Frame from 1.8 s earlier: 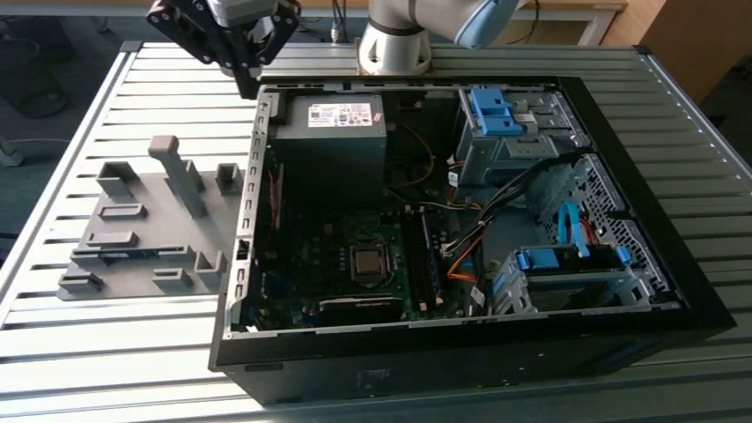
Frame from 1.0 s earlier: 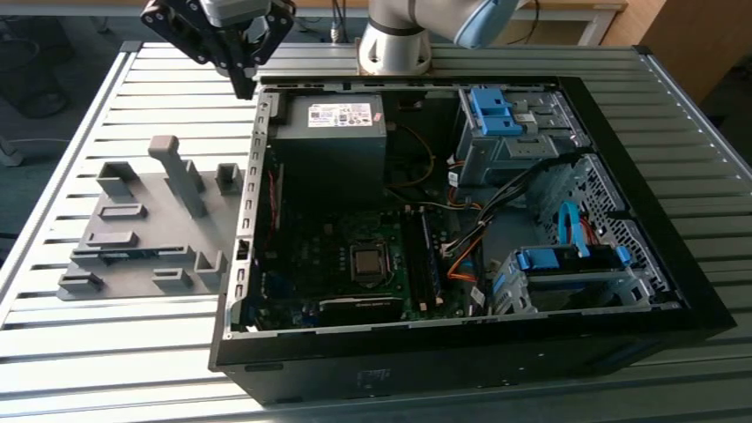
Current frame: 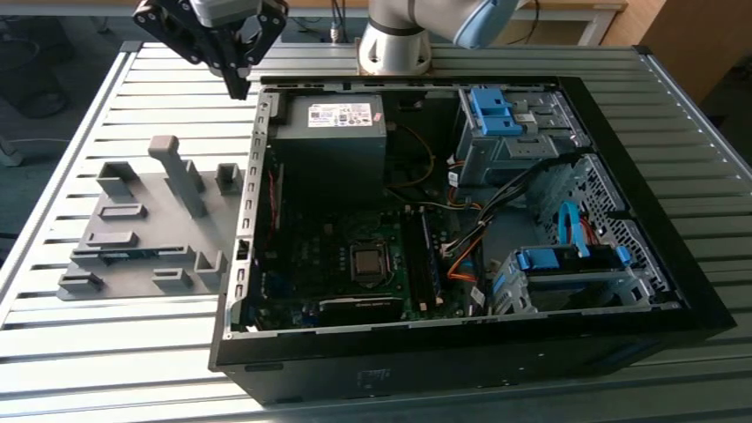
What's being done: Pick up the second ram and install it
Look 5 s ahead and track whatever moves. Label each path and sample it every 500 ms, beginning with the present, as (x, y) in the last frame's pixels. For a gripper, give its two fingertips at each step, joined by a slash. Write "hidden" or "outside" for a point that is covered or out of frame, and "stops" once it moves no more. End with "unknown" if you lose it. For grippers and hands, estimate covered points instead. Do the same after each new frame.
gripper: (244, 98)/(243, 98) (241, 98)/(240, 98) (238, 98)/(238, 98) (235, 98)/(235, 98) (232, 98)/(231, 98) (229, 98)/(228, 98) (225, 98)/(224, 98) (221, 98)/(220, 98) (216, 98)/(215, 98) (210, 98)/(210, 98) (206, 98)/(206, 98)

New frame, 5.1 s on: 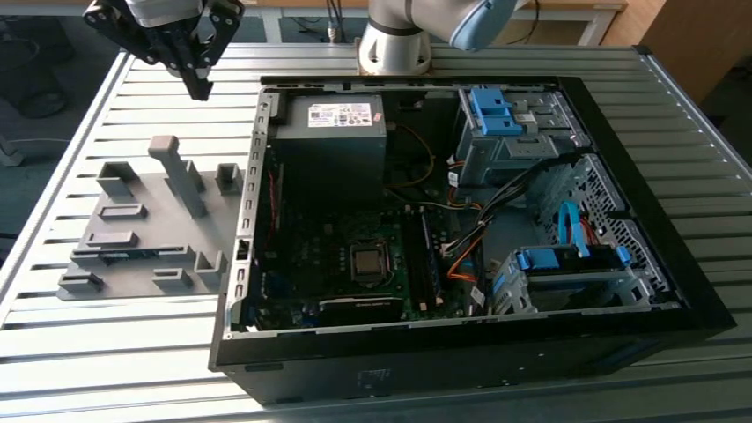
gripper: (206, 98)/(205, 98) (206, 98)/(205, 98) (203, 99)/(203, 99) (201, 100)/(201, 100) (189, 100)/(188, 100) (185, 100)/(184, 100) (181, 100)/(180, 100) (180, 100)/(179, 100) stops

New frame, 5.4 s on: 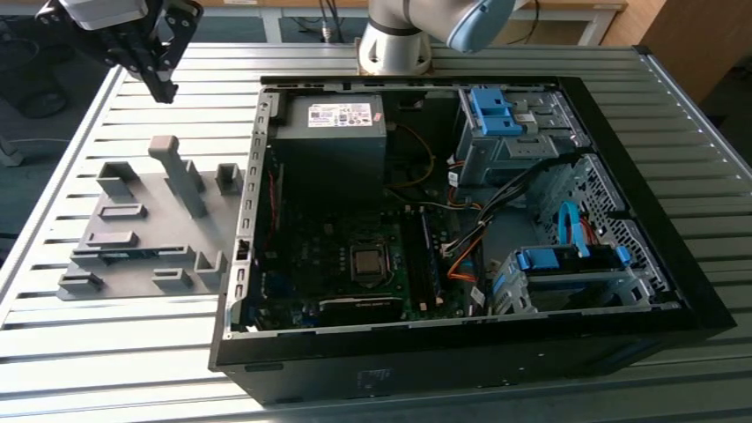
gripper: (171, 100)/(171, 100) (169, 100)/(169, 100) (167, 100)/(166, 100) (164, 100)/(163, 100) (162, 100)/(161, 100) (157, 100)/(157, 100) (150, 100)/(150, 100) (144, 100)/(144, 100) (139, 100)/(139, 100) (135, 100)/(135, 100) (131, 100)/(131, 100)

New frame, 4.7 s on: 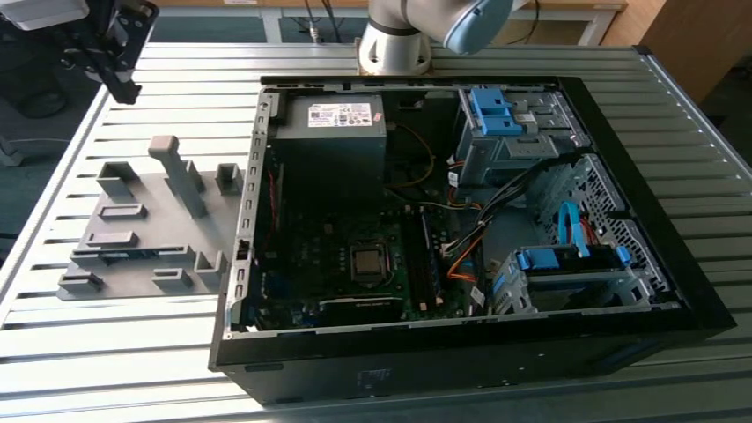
gripper: (134, 101)/(133, 101) (130, 101)/(129, 100) (126, 101)/(126, 101) (123, 101)/(122, 101) (117, 101)/(117, 101) (109, 101)/(108, 101) (102, 101)/(102, 101) (97, 101)/(96, 101) (94, 101)/(93, 101) (90, 101)/(90, 101) (84, 101)/(84, 101)

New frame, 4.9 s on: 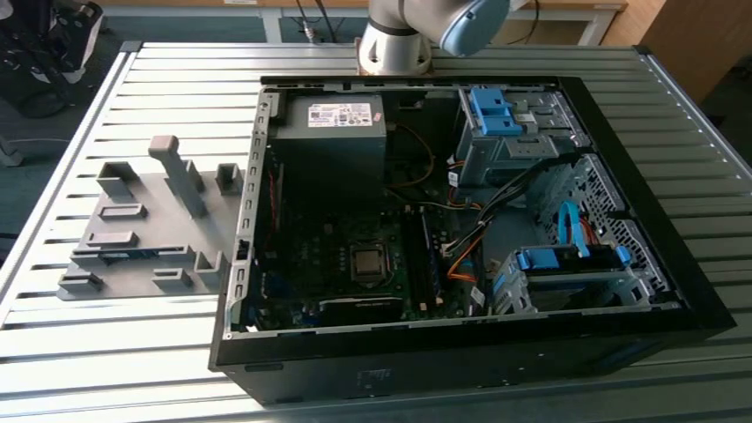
gripper: (86, 101)/(85, 101) (78, 101)/(78, 101) (78, 101)/(77, 101) (78, 101)/(77, 101) (77, 102)/(76, 102) (76, 105)/(75, 105) (75, 105)/(75, 105) (72, 110)/(71, 110) (69, 116)/(68, 116) stops

